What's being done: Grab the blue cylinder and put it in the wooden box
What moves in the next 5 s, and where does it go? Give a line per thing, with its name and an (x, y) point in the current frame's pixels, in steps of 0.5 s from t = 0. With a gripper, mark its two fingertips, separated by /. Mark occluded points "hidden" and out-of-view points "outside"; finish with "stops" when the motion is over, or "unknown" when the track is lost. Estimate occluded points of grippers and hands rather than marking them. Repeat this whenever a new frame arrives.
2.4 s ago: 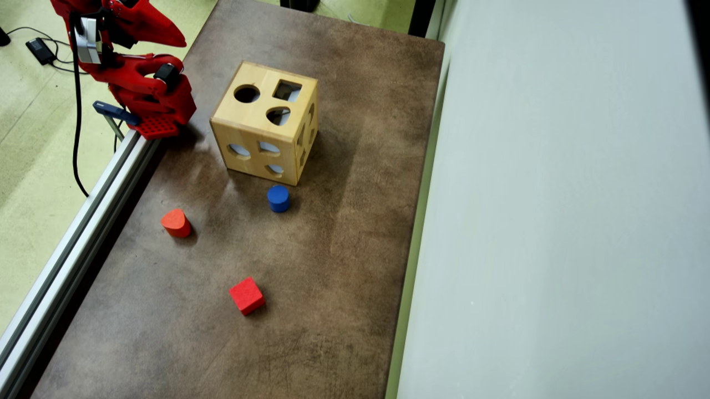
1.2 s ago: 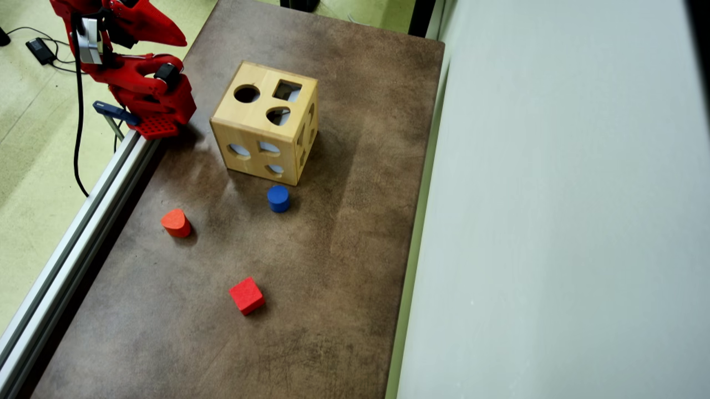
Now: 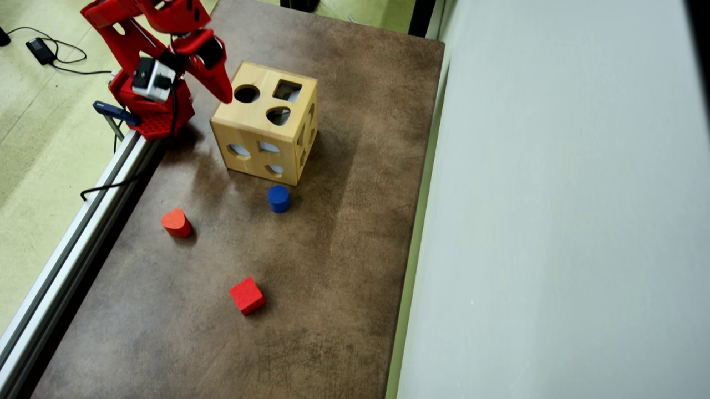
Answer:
gripper: (234, 100)/(234, 100) (239, 178)/(238, 178) (263, 202)/(262, 203) (272, 195)/(272, 196) (282, 193)/(281, 193) (277, 189)/(275, 191) (271, 184)/(259, 198) (262, 182)/(247, 198) (264, 192)/(248, 207) (263, 193)/(248, 209) (270, 191)/(257, 207)

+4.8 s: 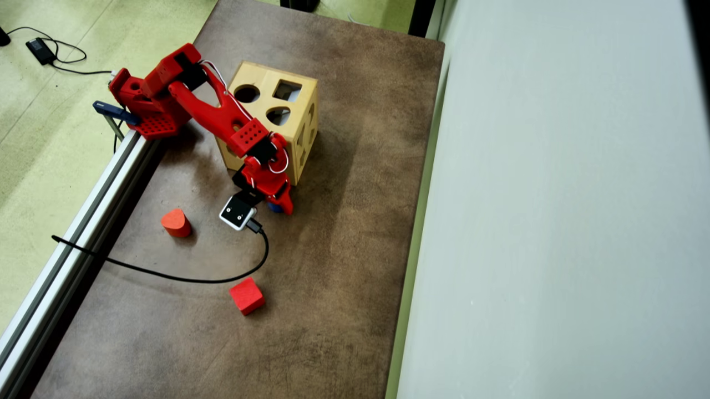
blue cylinder: (278, 198) (278, 198) (276, 197) (272, 176) (264, 142) (254, 104) (245, 74) (243, 76) (241, 78) (240, 78) (241, 65)
gripper: (266, 196)/(251, 211) (270, 191)/(257, 207) (271, 191)/(262, 201) (277, 183)/(268, 193) (254, 131)/(243, 142) (231, 101)/(219, 112) (247, 79)/(241, 91) (235, 85)/(230, 97) (238, 78)/(234, 90) (234, 82)/(231, 94) (235, 66)/(237, 77)

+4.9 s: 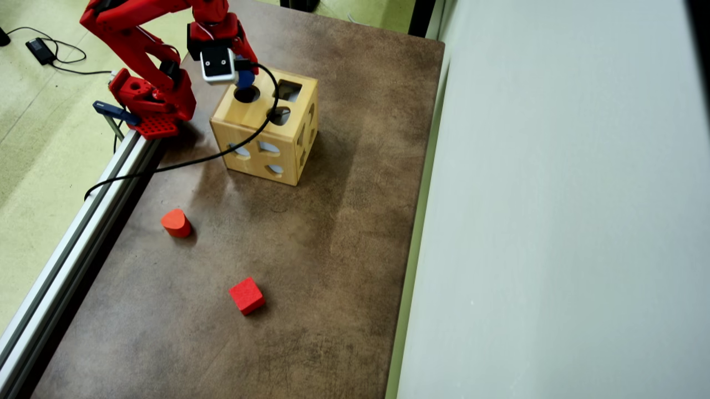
blue cylinder: (243, 73) (231, 32) (235, 54) (240, 75) (240, 82) (243, 88) (248, 88) hidden hidden hidden hidden
gripper: (235, 75)/(234, 86) (224, 40)/(233, 49) (233, 56)/(237, 66) (234, 81)/(231, 93) (231, 84)/(229, 95) (232, 87)/(229, 99) (240, 87)/(237, 99) (239, 88)/(237, 100) (238, 89)/(236, 101) (238, 89)/(234, 109) (237, 82)/(233, 104)

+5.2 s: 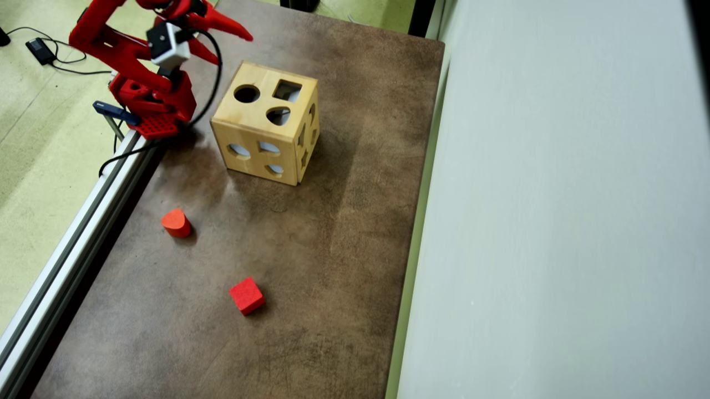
gripper: (229, 64)/(223, 85) (193, 35)/(184, 55) (189, 43)/(173, 63) (188, 43)/(185, 47) stops

